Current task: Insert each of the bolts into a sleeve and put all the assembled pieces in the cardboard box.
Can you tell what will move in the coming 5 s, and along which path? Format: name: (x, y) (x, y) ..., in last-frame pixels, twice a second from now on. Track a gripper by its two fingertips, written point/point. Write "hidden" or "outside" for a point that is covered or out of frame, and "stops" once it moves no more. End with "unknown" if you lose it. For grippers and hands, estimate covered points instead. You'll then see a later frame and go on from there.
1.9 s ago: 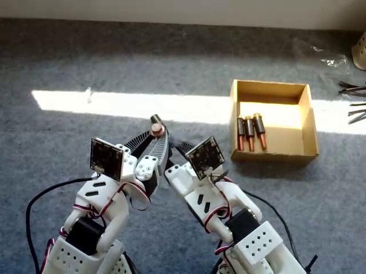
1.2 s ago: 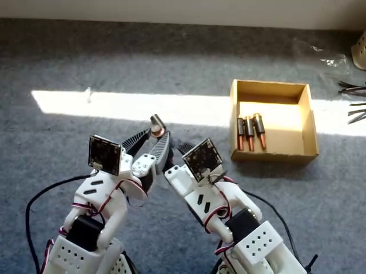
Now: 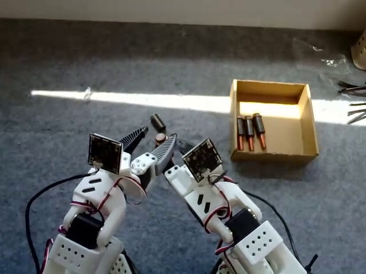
copper-colored bolt: (162, 148) hidden (207, 126) (238, 127) hidden hidden hidden (277, 122) (275, 122) hidden hidden
black metal sleeve: (162, 146) hidden (208, 122) (239, 123) hidden hidden hidden hidden hidden hidden hidden
left gripper: (147, 127)/(176, 134) (137, 119)/(169, 126) (122, 115)/(154, 119) (113, 120)/(144, 121) (109, 124)/(140, 124) (108, 124)/(138, 123) (106, 124)/(136, 123) (106, 124)/(136, 123) (106, 124)/(136, 123) (106, 124)/(136, 123) (85, 124)/(115, 120)
right gripper: (158, 148)/(168, 142) (162, 143)/(172, 138) (190, 126)/(202, 123) (233, 119)/(246, 119) (260, 119)/(274, 119) (271, 118)/(285, 119) (278, 117)/(292, 118) (272, 116)/(285, 119) (266, 113)/(285, 115) (258, 98)/(278, 99) (213, 99)/(233, 95)

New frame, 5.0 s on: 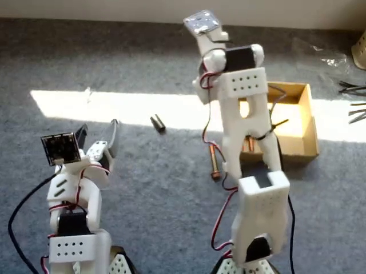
black metal sleeve: (158, 123) (158, 123) (158, 123) hidden hidden hidden hidden hidden hidden (170, 134) hidden
left gripper: (85, 124)/(115, 120) (58, 130)/(87, 119) (54, 131)/(84, 120) (55, 133)/(85, 122) (55, 133)/(85, 122) (55, 133)/(85, 122) (56, 133)/(85, 122) (58, 135)/(86, 124) stops
right gripper: (213, 99)/(233, 95) (158, 114)/(177, 104) (148, 120)/(166, 110) (148, 127)/(166, 116) (150, 126)/(165, 117) (153, 126)/(164, 119) (156, 128)/(166, 122) (159, 131)/(169, 125) (163, 134)/(173, 128) (166, 136)/(176, 131) (173, 142)/(184, 136)

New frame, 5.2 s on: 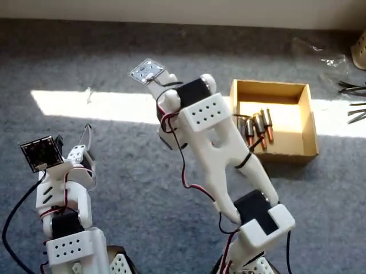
black metal sleeve: hidden hidden hidden hidden (193, 157) (207, 156) (228, 153) (249, 151) (259, 150) (262, 150) (264, 151)
left gripper: (59, 135)/(89, 124) (61, 135)/(90, 124) (63, 134)/(92, 124) (68, 133)/(97, 125) (80, 132)/(109, 127) (94, 137)/(125, 135) (123, 135)/(152, 138) (152, 133)/(179, 142) (177, 140)/(200, 152) (191, 149)/(214, 162) (203, 158)/(225, 171)
right gripper: (176, 144)/(187, 139) (179, 153)/(191, 147) (183, 162)/(194, 155) (185, 166)/(197, 159) (188, 162)/(201, 155) (201, 161)/(214, 155) (222, 157)/(235, 154) (243, 154)/(257, 153) (252, 152)/(267, 153) (254, 152)/(269, 153) (256, 152)/(271, 153)

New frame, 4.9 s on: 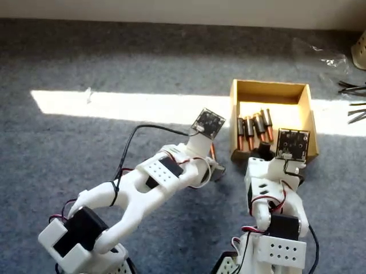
copper-colored bolt: (214, 162) hidden (208, 163) hidden hidden (186, 153) (186, 153) (186, 153) (180, 156) (170, 161) (144, 158)
left gripper: (203, 157)/(225, 170) (203, 161)/(225, 173) (202, 168)/(215, 177) (190, 165)/(201, 175) (173, 156)/(183, 167) (155, 145)/(164, 158) (159, 146)/(168, 160) (168, 150)/(179, 164) (166, 153)/(175, 166) (158, 155)/(161, 166) (136, 153)/(135, 162)

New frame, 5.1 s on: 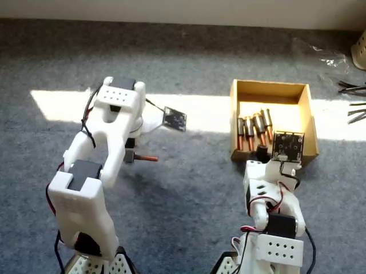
left gripper: (130, 152)/(129, 162) (130, 151)/(128, 162) (130, 151)/(128, 162) (133, 141)/(138, 152) (136, 131)/(149, 137) (132, 139)/(144, 140) (134, 146)/(145, 147) (133, 155)/(151, 136) (121, 165)/(141, 144) (122, 168)/(142, 148) (122, 167)/(142, 149)

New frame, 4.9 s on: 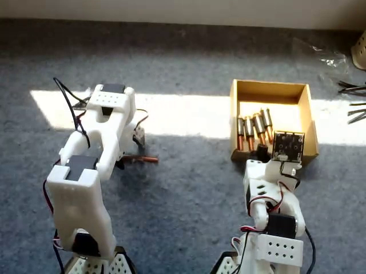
copper-colored bolt: (138, 158) (138, 158) (138, 158) (138, 158) (138, 159) (136, 162) (129, 167) (126, 158) (124, 150) (120, 145) (115, 143)
left gripper: (122, 168)/(142, 148) (125, 164)/(140, 149) (125, 162)/(139, 149) (126, 162)/(136, 152) (126, 163)/(133, 155) (125, 163)/(131, 157) (123, 162)/(131, 158) (120, 154)/(129, 151) (118, 145)/(127, 144) (115, 140)/(124, 140) (110, 138)/(120, 139)

